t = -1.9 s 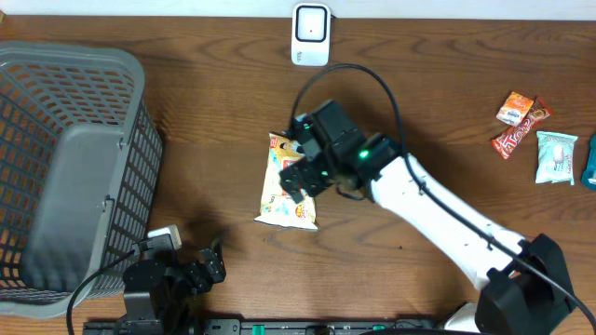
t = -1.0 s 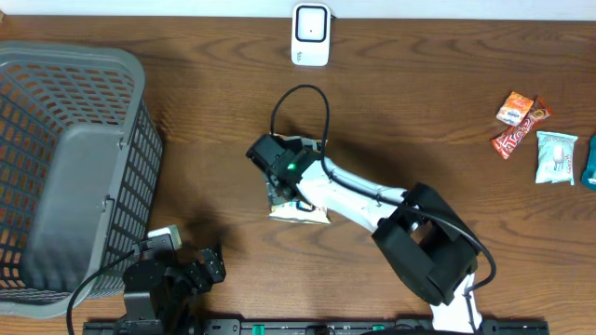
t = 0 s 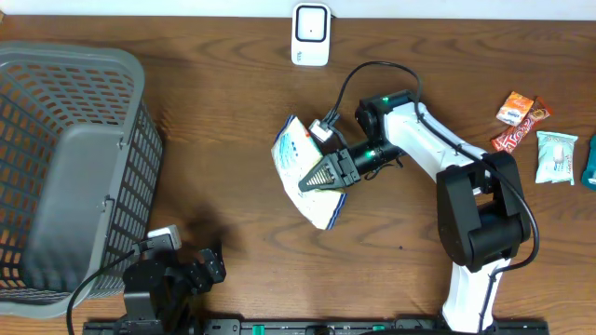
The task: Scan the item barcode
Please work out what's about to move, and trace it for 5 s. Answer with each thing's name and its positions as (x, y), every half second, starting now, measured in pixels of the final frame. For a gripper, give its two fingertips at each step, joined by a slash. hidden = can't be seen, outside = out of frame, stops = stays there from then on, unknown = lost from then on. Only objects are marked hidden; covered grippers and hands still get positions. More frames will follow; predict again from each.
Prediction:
yellow and white snack bag: (308, 172) (313, 170) (318, 168) (322, 167) (311, 164) (300, 156) (299, 130) (303, 66) (300, 4) (297, 2) (296, 1)
robot's right gripper: (301, 187)/(301, 187) (302, 181)/(302, 182) (312, 173)/(312, 173) (312, 173)/(312, 173) (310, 171)/(310, 171) (285, 174)/(285, 173) (297, 144)/(297, 144) (299, 67)/(300, 66) (304, 2)/(305, 1) outside (298, 3)/(299, 2)

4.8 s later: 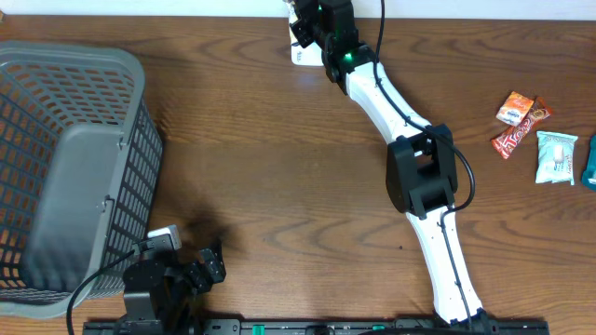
yellow and white snack bag: (296, 1) hidden hidden hidden (564, 82) (579, 80) stops
robot's right gripper: (297, 0)/outside (305, 15)/(306, 14) outside (496, 39)/(498, 38) (570, 86)/(572, 86) (586, 78)/outside (557, 15)/outside outside (534, 2)/outside (569, 100)/outside (588, 188)/outside

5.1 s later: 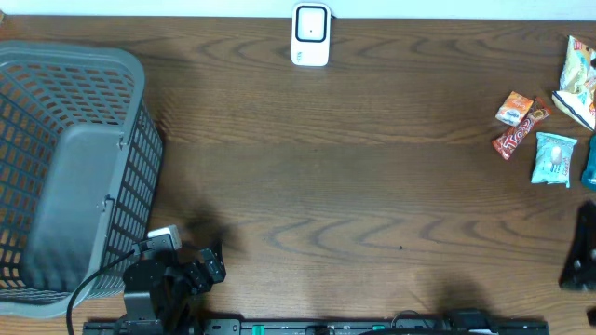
robot's left gripper: (176, 251)/(217, 242) (176, 251)/(218, 242) (176, 251)/(218, 242) (176, 251)/(218, 242) (176, 251)/(218, 242) (176, 251)/(218, 242) (176, 251)/(218, 242) (176, 251)/(218, 242) (176, 251)/(218, 242) (149, 182)/(198, 184) (154, 190)/(204, 190)
robot's right gripper: outside outside outside (537, 210)/outside (484, 175)/(529, 193) (463, 183)/(508, 200) stops

